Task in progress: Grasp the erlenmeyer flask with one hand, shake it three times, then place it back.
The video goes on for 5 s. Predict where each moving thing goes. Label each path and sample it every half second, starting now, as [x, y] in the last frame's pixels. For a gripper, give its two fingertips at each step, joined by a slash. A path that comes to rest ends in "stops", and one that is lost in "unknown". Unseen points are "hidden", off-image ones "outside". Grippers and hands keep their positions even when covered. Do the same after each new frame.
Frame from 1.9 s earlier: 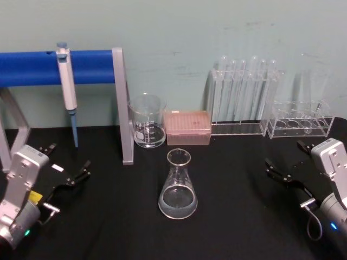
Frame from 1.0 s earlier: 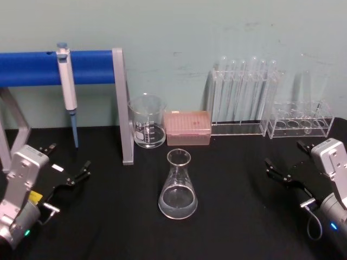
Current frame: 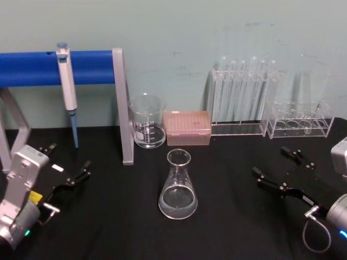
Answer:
robot's right gripper: [254, 170]/[282, 150] [230, 178]/[253, 153] [214, 181]/[236, 154] [201, 179]/[221, 153] [188, 177]/[206, 151] [177, 176]/[195, 150] [171, 173]/[189, 148] [167, 174]/[184, 149] [165, 174]/[182, 150] [165, 174]/[183, 150] [167, 171]/[180, 152]

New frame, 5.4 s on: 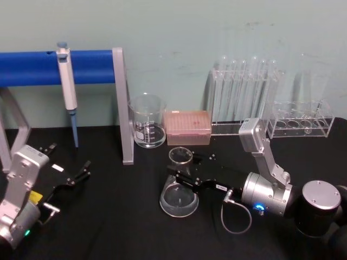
glass erlenmeyer flask: [179, 185] [179, 185] [186, 178] [198, 163] [212, 146] [218, 141] [219, 142] [211, 147] [189, 161] [191, 158] [215, 148]
robot's right gripper: [170, 167]/[178, 156] [170, 167]/[178, 156] [179, 158]/[188, 148] [191, 140]/[201, 131] [208, 121]/[219, 113] [214, 115]/[226, 107] [214, 118]/[226, 110] [207, 122]/[218, 114] [181, 139]/[191, 127] [180, 137]/[190, 126] [208, 120]/[221, 111]

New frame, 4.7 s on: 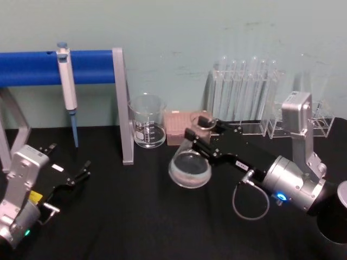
glass erlenmeyer flask: [194, 154] [233, 143] [268, 133] [260, 135] [227, 144] [197, 159] [185, 165] [187, 162] [216, 150] [254, 137] [271, 131]
robot's right gripper: [189, 130]/[200, 120] [229, 113]/[242, 106] [267, 108]/[281, 102] [257, 109]/[272, 104] [216, 121]/[229, 112] [184, 139]/[195, 127] [173, 146]/[183, 133] [177, 141]/[187, 129] [206, 123]/[217, 113] [253, 109]/[267, 102] [268, 106]/[282, 100]

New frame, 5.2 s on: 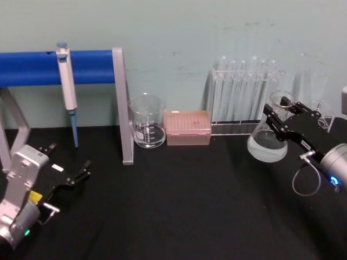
glass erlenmeyer flask: [272, 131] [259, 131] [227, 138] [204, 147] [194, 152] [192, 153] [192, 154] [192, 155] [190, 164] [187, 171] [184, 178]
robot's right gripper: [268, 107]/[282, 101] [253, 108]/[266, 101] [218, 115]/[229, 106] [195, 125]/[206, 115] [185, 131]/[196, 120] [184, 131]/[194, 121] [184, 130]/[194, 120] [184, 134]/[194, 124] [182, 144]/[191, 133] [178, 152]/[188, 141] [174, 159]/[183, 148]

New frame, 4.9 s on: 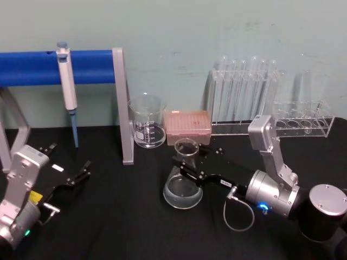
glass erlenmeyer flask: [184, 177] [184, 179] [183, 182] stops
robot's right gripper: [175, 158]/[184, 147] [173, 164]/[182, 153] [172, 166]/[181, 155] [172, 167]/[181, 156] [172, 167]/[181, 156] [173, 167]/[181, 156] [170, 173]/[184, 154] [168, 175]/[187, 151] [168, 175]/[187, 151] [170, 177]/[189, 153] [189, 183]/[208, 160]

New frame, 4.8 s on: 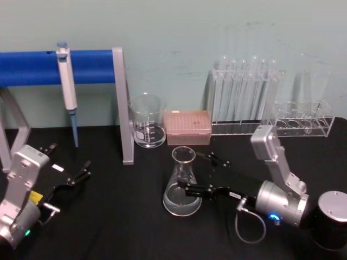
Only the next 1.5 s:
robot's right gripper: [179, 180]/[198, 156] [207, 180]/[228, 159] [234, 150]/[261, 135] [238, 151]/[266, 140]

